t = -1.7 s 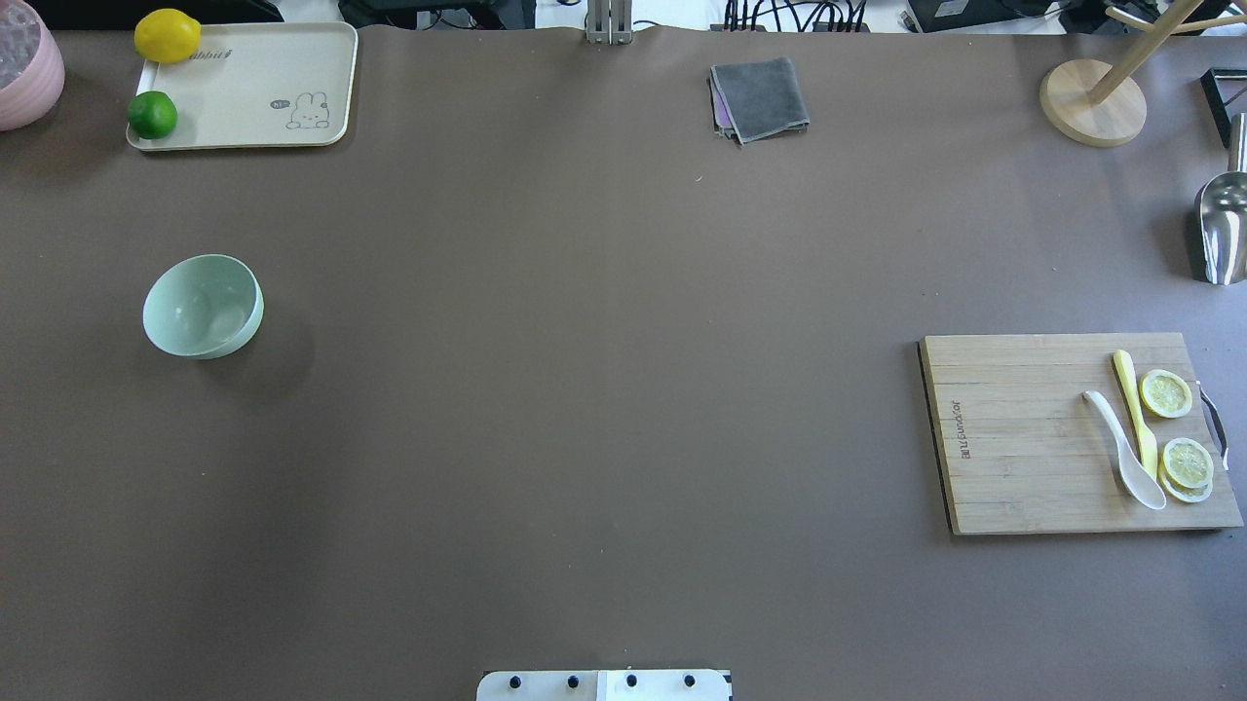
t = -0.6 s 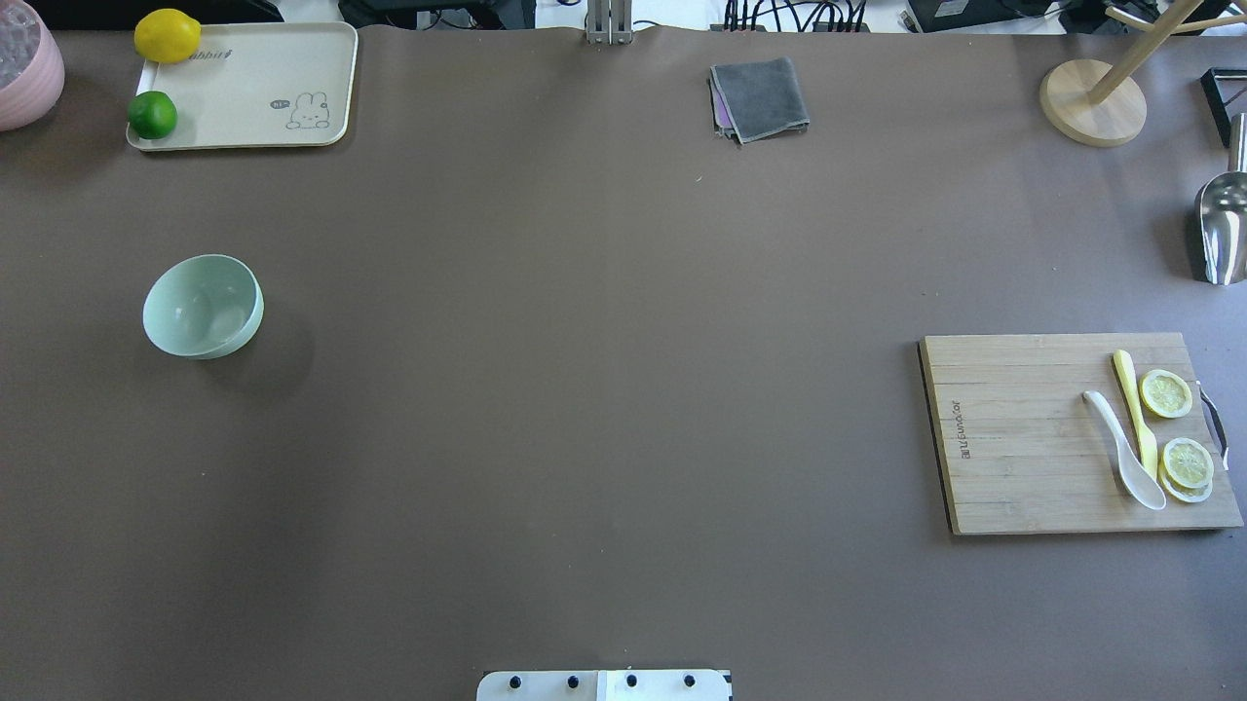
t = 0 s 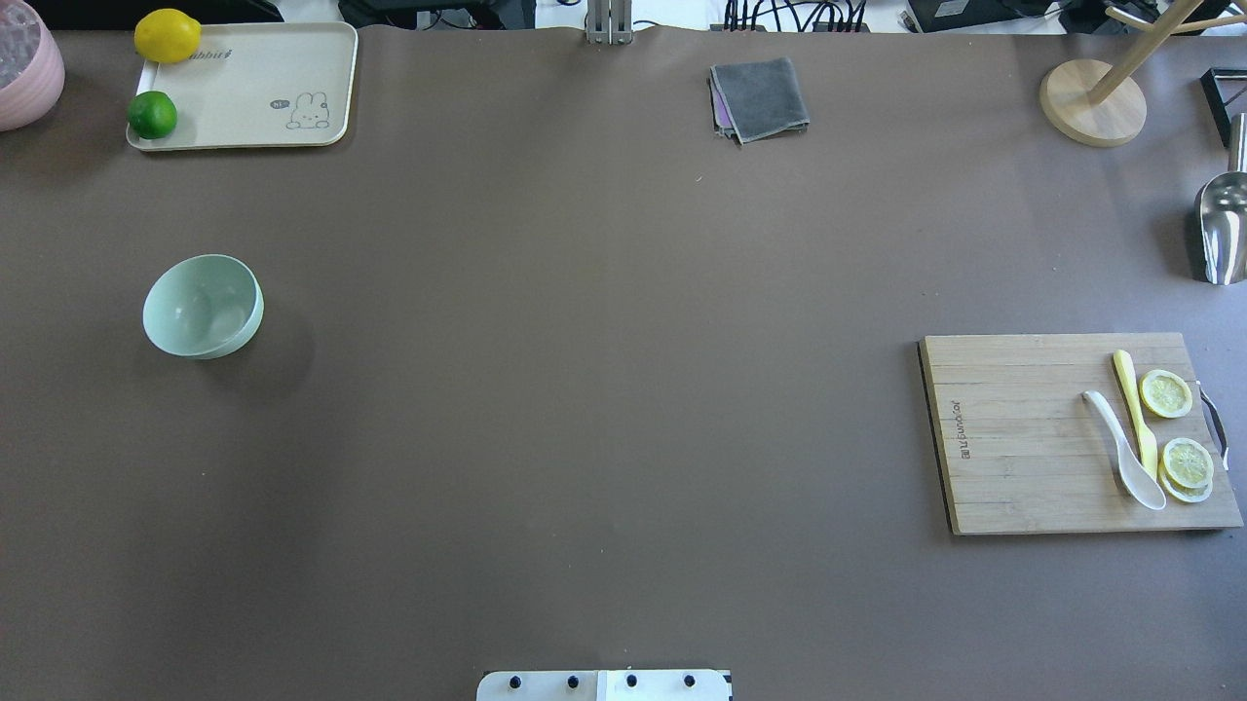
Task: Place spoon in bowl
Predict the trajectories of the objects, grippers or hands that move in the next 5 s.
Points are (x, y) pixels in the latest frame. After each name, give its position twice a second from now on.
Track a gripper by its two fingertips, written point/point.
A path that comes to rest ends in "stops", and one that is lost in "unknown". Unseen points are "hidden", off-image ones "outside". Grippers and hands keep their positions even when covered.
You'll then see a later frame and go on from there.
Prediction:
mint green bowl: (203, 306) (203, 306) (203, 306) (203, 306) (203, 306) (208, 304) (225, 298) (355, 258) (538, 302) (598, 339) (593, 345)
robot's left gripper: outside outside outside outside/(45, 274) (89, 278)/(147, 283) (126, 291)/(177, 296) (182, 304)/(186, 304) (291, 262)/(293, 262) (486, 306)/(489, 305) (537, 339)/(540, 339) (508, 326)/(551, 323)
robot's right gripper: outside outside outside (1210, 295)/outside (1180, 299)/outside (1162, 303)/(1236, 303) (1160, 304)/(1234, 305) (1159, 304)/(1232, 304) (1158, 304)/(1231, 304) (1155, 305)/(1229, 305) (1136, 298)/(1210, 296)

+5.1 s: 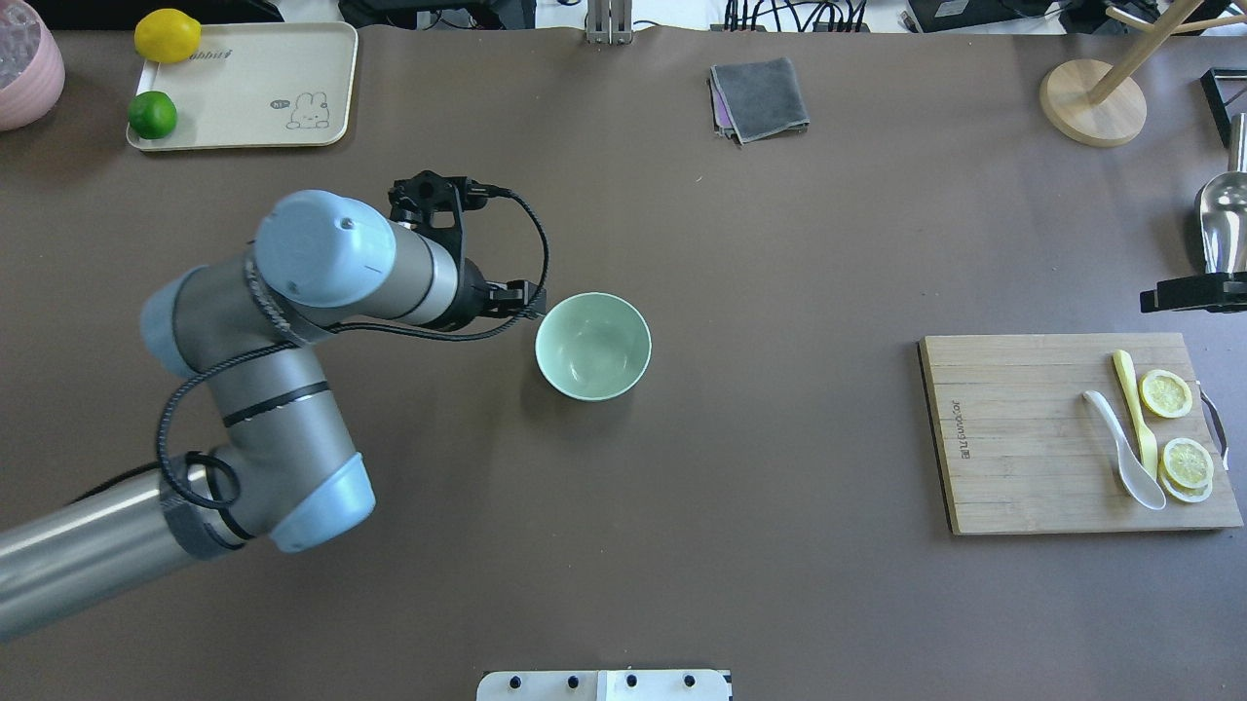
white soup spoon: (1126, 454) (1126, 454) (1126, 454) (1126, 454) (1126, 454) (1126, 454) (1126, 454) (1126, 453) (1071, 434) (965, 399) (859, 364)
robot's left gripper: (479, 313)/(532, 311) (229, 250)/(296, 265) (140, 236)/(206, 257) stops
robot's right gripper: (1125, 296)/(1198, 295) (1043, 327)/(1116, 329) (1051, 376)/(1121, 362) (1073, 394)/(1118, 382) (1082, 408)/(1119, 400) (1077, 418)/(1109, 412) (1078, 423)/(1108, 417) (1081, 425)/(1104, 420) (1076, 418)/(1088, 415) (1020, 384)/(1032, 384) (866, 332)/(878, 337)

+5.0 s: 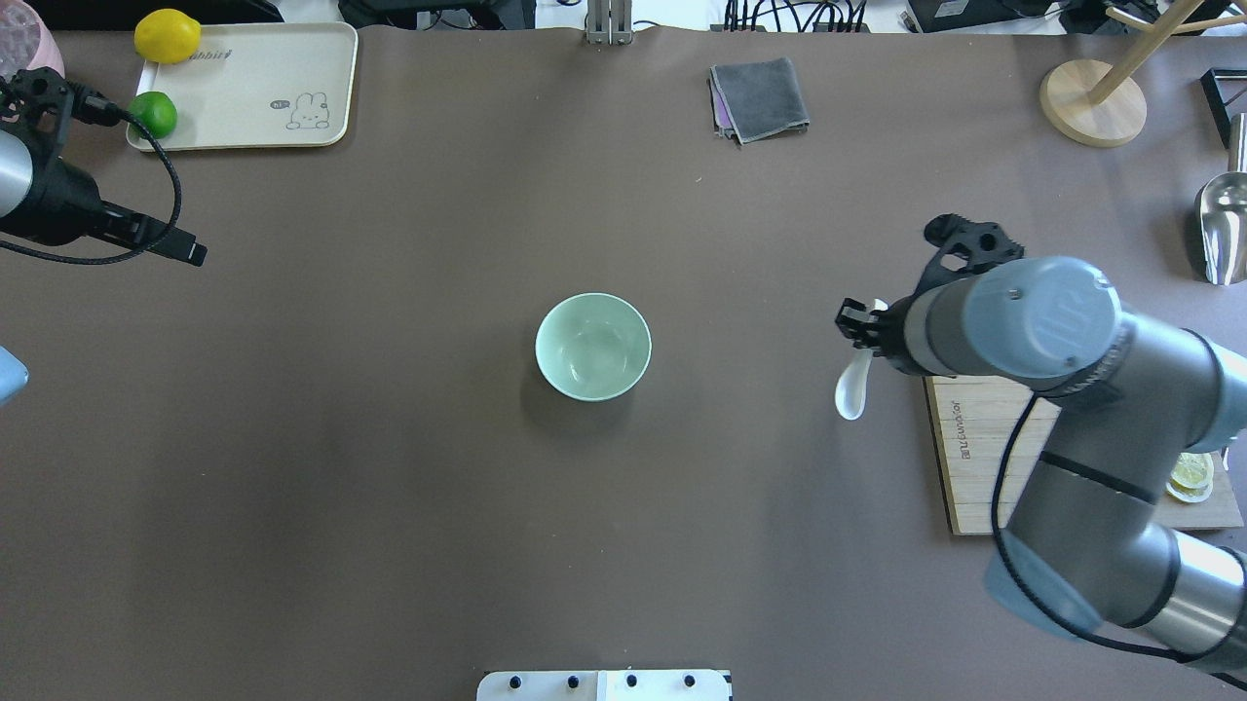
white soup spoon: (859, 364) hidden hidden hidden (612, 335) stops
robot's left gripper: (133, 235)/(199, 255) (132, 237)/(198, 256) (132, 239)/(199, 258) (132, 240)/(199, 259) (132, 239)/(198, 259) (40, 200)/(109, 223) outside outside outside outside outside
robot's right gripper: (869, 332)/(881, 337) (703, 335)/(715, 343) (597, 304)/(606, 314) (588, 296)/(609, 317) (582, 272)/(627, 309) (715, 247)/(792, 275) (929, 245)/(1017, 242) (1207, 286)/outside outside outside outside

